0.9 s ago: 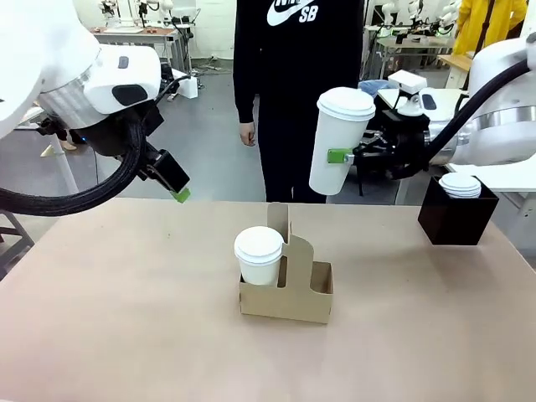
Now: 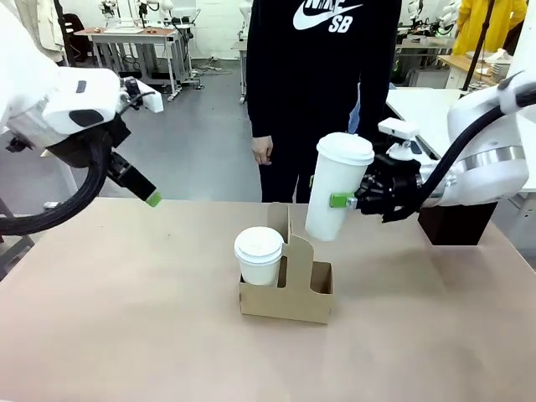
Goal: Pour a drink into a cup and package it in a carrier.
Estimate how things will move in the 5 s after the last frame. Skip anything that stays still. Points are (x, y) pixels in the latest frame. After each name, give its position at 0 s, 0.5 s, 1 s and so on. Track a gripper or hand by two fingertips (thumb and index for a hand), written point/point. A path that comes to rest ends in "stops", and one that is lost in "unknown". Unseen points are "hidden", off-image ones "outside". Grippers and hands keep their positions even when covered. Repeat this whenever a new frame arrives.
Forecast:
white lidded paper cup: (337, 186) (322, 214) (318, 236) (318, 251) (318, 260) (318, 269) (325, 273) (329, 273) stops
white lidded paper cup: (260, 265) (260, 266) (260, 267) (260, 266) (260, 265) (262, 264) (273, 258) (281, 253) stops
brown cardboard cup carrier: (286, 277) (286, 277) (286, 278) (286, 278) (286, 278) (287, 277) (294, 276) (301, 275) stops
hand on the left: (269, 157)/(270, 163) (265, 172)/(266, 178) (250, 190)/(249, 195) (234, 197)/(232, 202) (235, 198)/(232, 204) (246, 200)/(242, 205) (255, 199)/(251, 205) (258, 199)/(254, 204) (258, 199)/(254, 204) (257, 199)/(254, 204) (261, 197)/(260, 203)
hand on the right: outside (353, 172)/(355, 178) (339, 184)/(340, 190) (336, 192)/(335, 197) (341, 198)/(342, 203) (349, 201)/(352, 206) (356, 202)/(360, 207) stops
robot's left gripper: (156, 203)/(128, 179) (154, 187)/(134, 158) stops
robot's right gripper: (310, 183)/(327, 198) (292, 212)/(311, 227) (292, 234)/(311, 252) (292, 248)/(308, 269) (293, 257)/(308, 280) (296, 263)/(313, 290) (319, 262)/(336, 291) (360, 259)/(371, 284) (423, 242)/(423, 257) (452, 235)/(448, 248) (449, 237)/(446, 249)

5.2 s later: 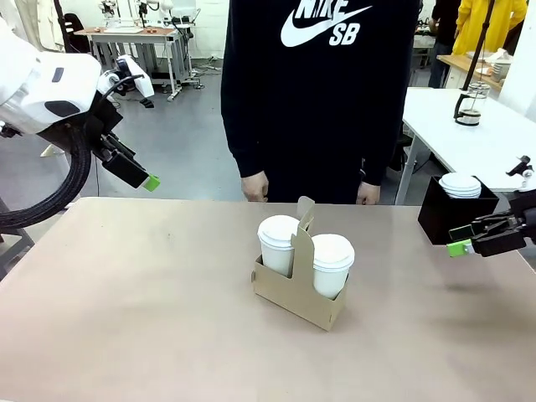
white lidded paper cup: (329, 273) (329, 273) (330, 272) (310, 212) (317, 166) (365, 141) (413, 117) (457, 102) (494, 103) hidden hidden
white lidded paper cup: (281, 253) (281, 253) (281, 252) (280, 213) (297, 178) (341, 149) (386, 120) (428, 104) (468, 106) (478, 111) (479, 111)
brown cardboard cup carrier: (301, 275) (301, 275) (301, 275) (294, 223) (307, 181) (353, 152) (398, 124) (442, 107) (483, 108) (489, 114) (490, 115)
hand on the left: (265, 195)/(265, 201) (295, 166)/(296, 183) (314, 226)/(301, 224) (302, 173)/(303, 177) (314, 132)/(322, 139) (361, 108)/(367, 113) (408, 83)/(412, 88) (456, 69)/(459, 73) (506, 70)/(508, 74) (511, 83)/(521, 81) (497, 90)/(504, 84)
hand on the right: (359, 203)/(363, 208) (361, 201)/(363, 206) (363, 199)/(360, 203) (350, 183)/(349, 187) (342, 173)/(343, 178) outside outside outside outside outside outside

